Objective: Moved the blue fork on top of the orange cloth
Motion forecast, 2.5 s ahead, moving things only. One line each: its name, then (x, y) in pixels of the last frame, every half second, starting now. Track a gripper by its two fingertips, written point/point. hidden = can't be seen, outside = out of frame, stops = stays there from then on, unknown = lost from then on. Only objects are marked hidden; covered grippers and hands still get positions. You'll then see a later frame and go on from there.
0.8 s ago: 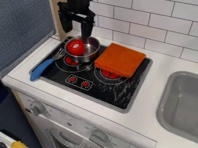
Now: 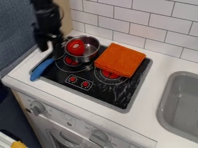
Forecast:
blue-handled fork: (46, 65) (46, 65) (46, 65) (36, 67) (47, 57) (86, 50)
black robot gripper: (43, 51)/(58, 58) (40, 60)/(52, 66) (36, 68)/(47, 74) (28, 70)/(36, 74) (39, 60)/(48, 64) (78, 53)/(90, 56)

